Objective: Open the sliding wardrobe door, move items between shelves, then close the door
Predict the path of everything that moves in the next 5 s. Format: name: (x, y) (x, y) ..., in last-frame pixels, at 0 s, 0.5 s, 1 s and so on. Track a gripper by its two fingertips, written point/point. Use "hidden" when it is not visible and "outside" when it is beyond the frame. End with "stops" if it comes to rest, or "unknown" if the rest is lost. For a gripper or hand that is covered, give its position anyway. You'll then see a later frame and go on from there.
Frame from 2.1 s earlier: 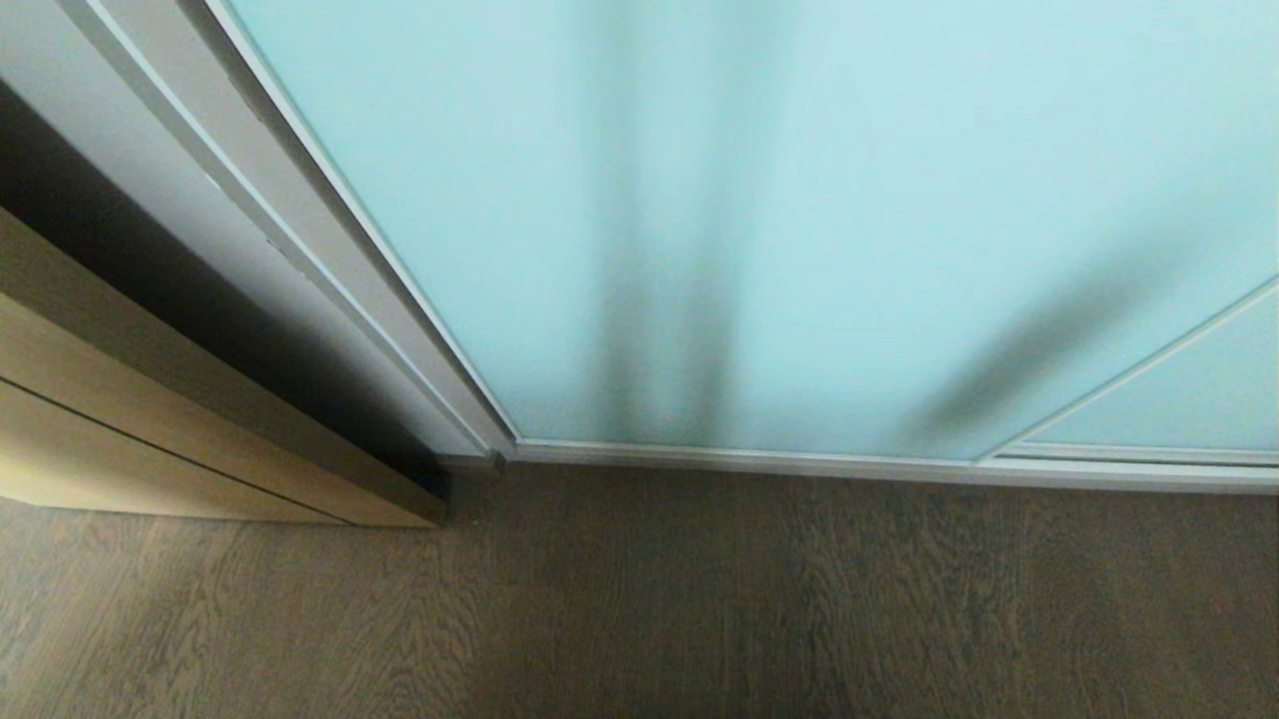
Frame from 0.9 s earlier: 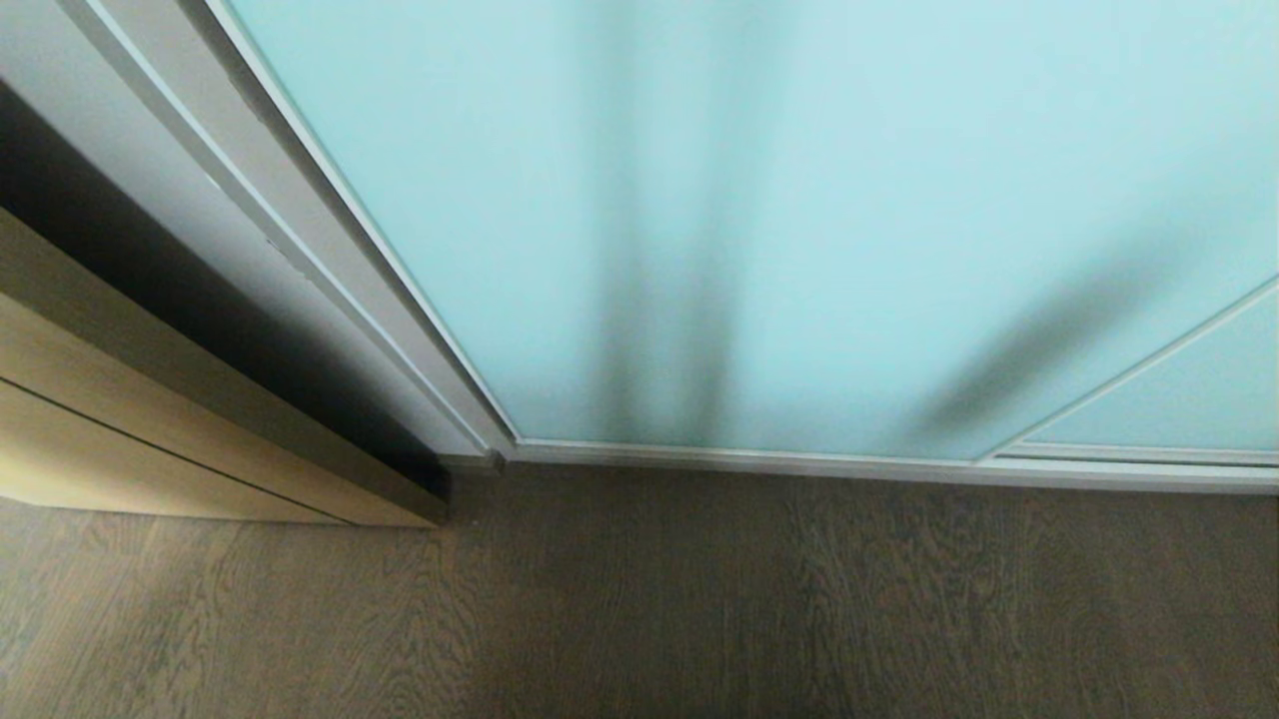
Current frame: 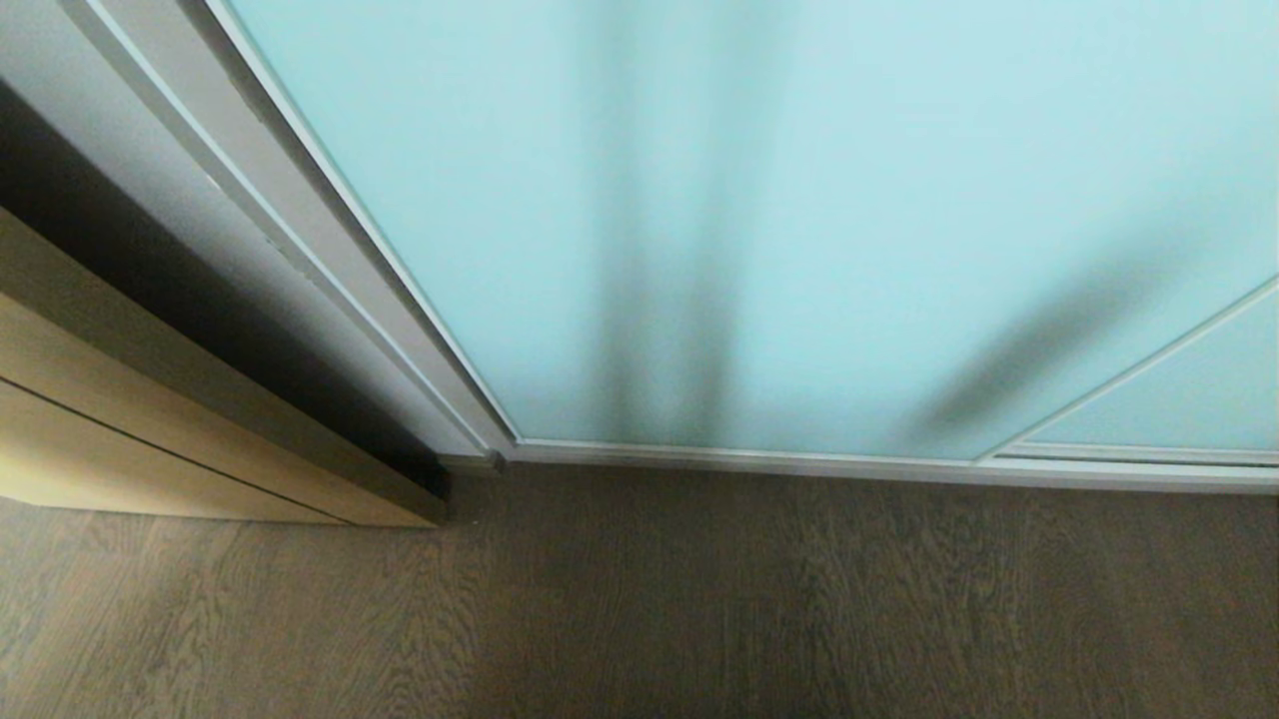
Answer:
robot's left gripper: outside outside outside outside (44, 127)/(47, 127) (110, 160)/(113, 160) (130, 138)/(133, 138) (190, 137)/(192, 137) (236, 135)/(238, 134) (253, 125)/(255, 124) (277, 127)/(279, 127)

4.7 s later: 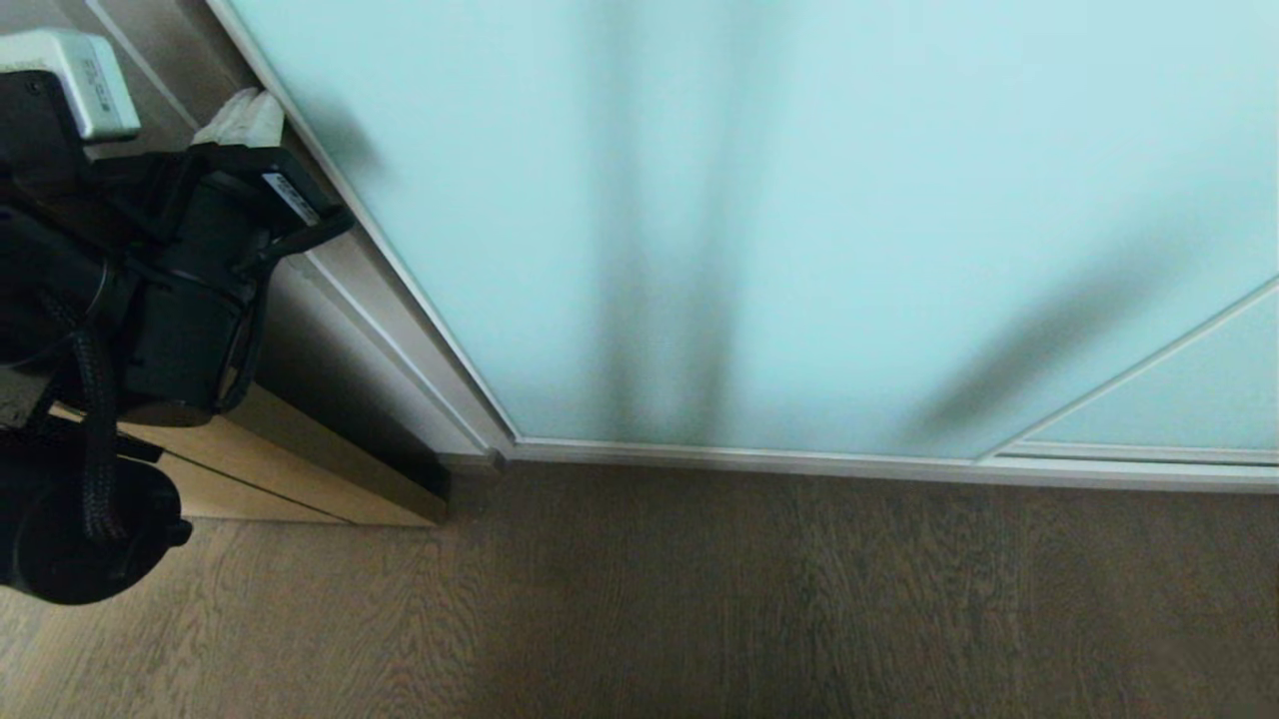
light blue sliding wardrobe door: (777, 204) (789, 206) (812, 208) (849, 212) (938, 222) (1030, 243) (1102, 272) (1149, 327) (1169, 365) (1181, 392) (1193, 406)
robot's left gripper: (263, 121)/(265, 121) (291, 136)/(293, 135) (350, 155)/(352, 155) (440, 186)/(442, 186) (567, 216)/(569, 216) (566, 193)/(568, 193) (411, 255)/(413, 255) (139, 372)/(142, 372) outside outside outside

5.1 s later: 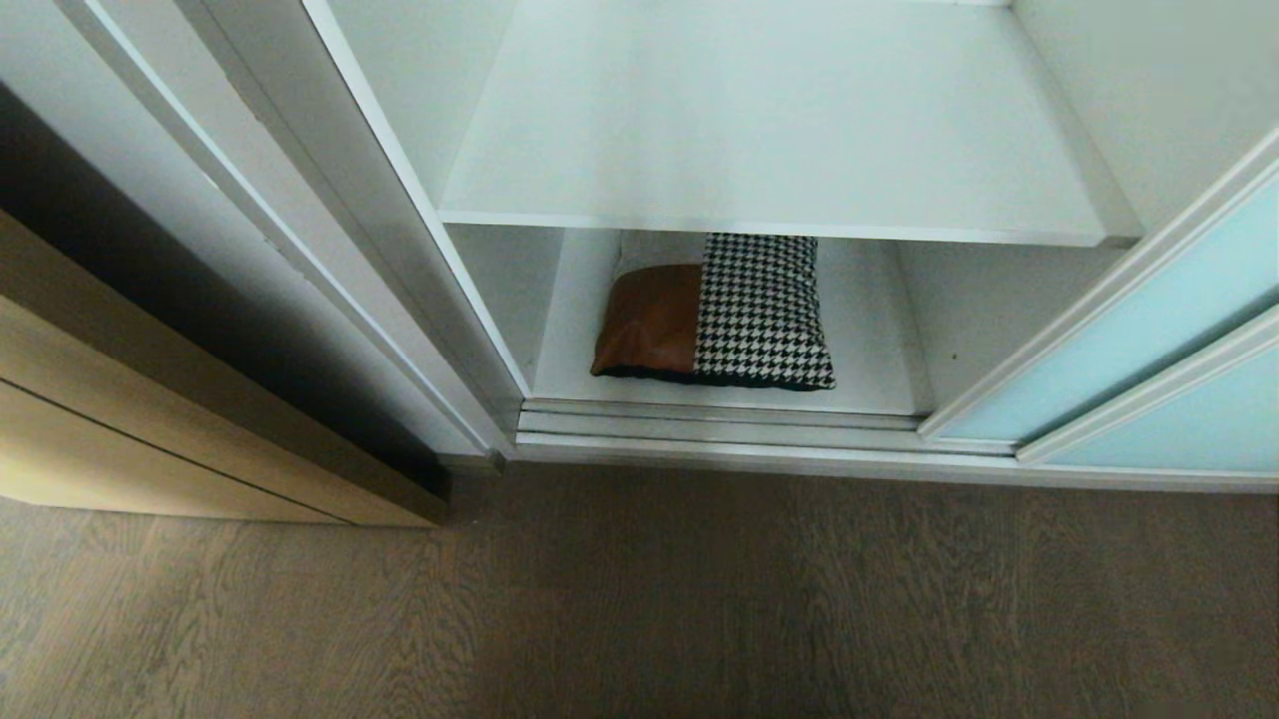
light blue sliding wardrobe door: (1195, 407) (1201, 414) (1203, 415) (1201, 413) (1198, 411) (1195, 409) (1193, 405) (1191, 403) (1192, 421) (1195, 478) (1197, 501)
brown and houndstooth pillow: (713, 306) (713, 306) (713, 306) (713, 306) (713, 306) (713, 306) (713, 306) (713, 306) (714, 317) (718, 353) (720, 370)

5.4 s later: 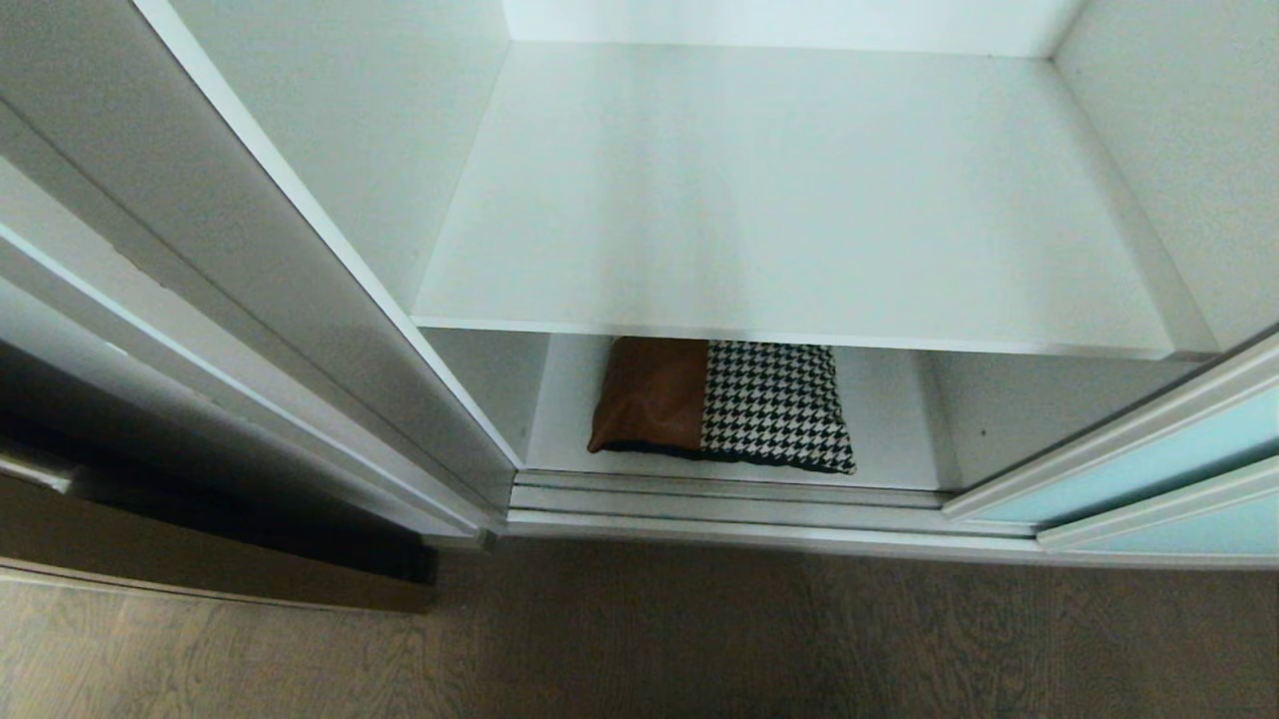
robot's right gripper: outside outside outside outside outside outside outside (1019, 636)/(1020, 637) (963, 632)/(964, 632) (927, 615)/(929, 615) (914, 570)/(915, 570)

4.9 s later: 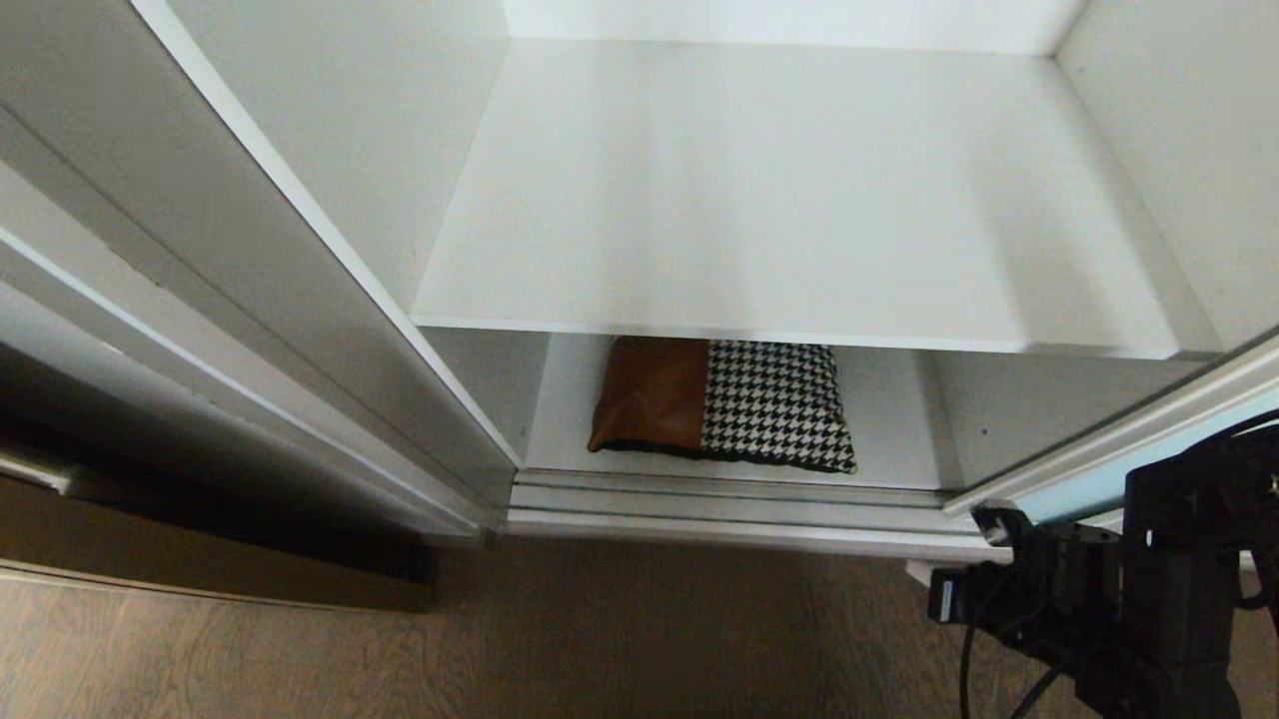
robot's right gripper: (915, 582)/(916, 582) (904, 557)/(905, 558) (886, 533)/(887, 533) (878, 509)/(879, 510) (851, 491)/(882, 502) (825, 467)/(866, 484) (813, 446)/(857, 464) (810, 446)/(856, 464) (811, 450)/(847, 465) (827, 456)/(829, 457) (829, 467)/(831, 468)

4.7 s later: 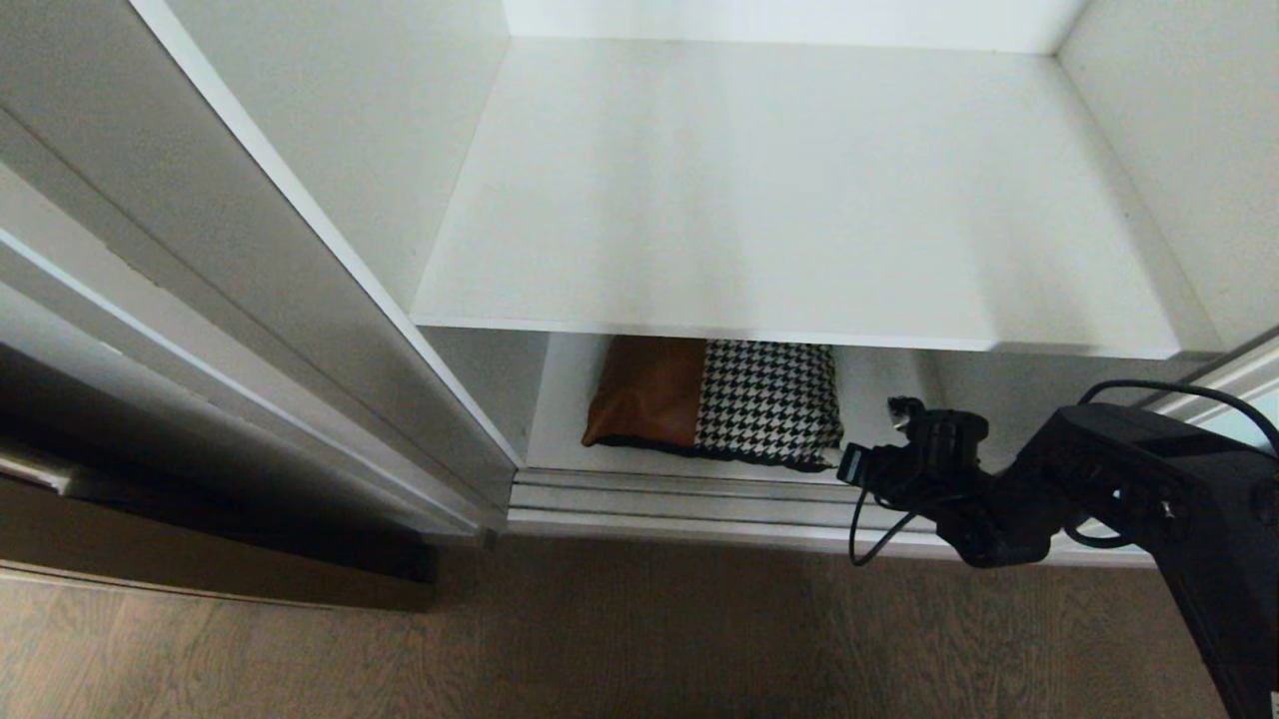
brown and houndstooth pillow: (715, 382) (725, 393) (734, 405) (745, 415) (757, 422) stops
robot's left gripper: outside outside outside outside outside outside outside (298, 670)/(299, 669) (489, 619)/(491, 619) (571, 610)/(572, 610) (580, 596)/(581, 596)
robot's right gripper: (827, 458)/(829, 459) (831, 486)/(832, 486) (846, 514)/(848, 514) (862, 518)/(864, 519) (891, 522)/(893, 523) stops

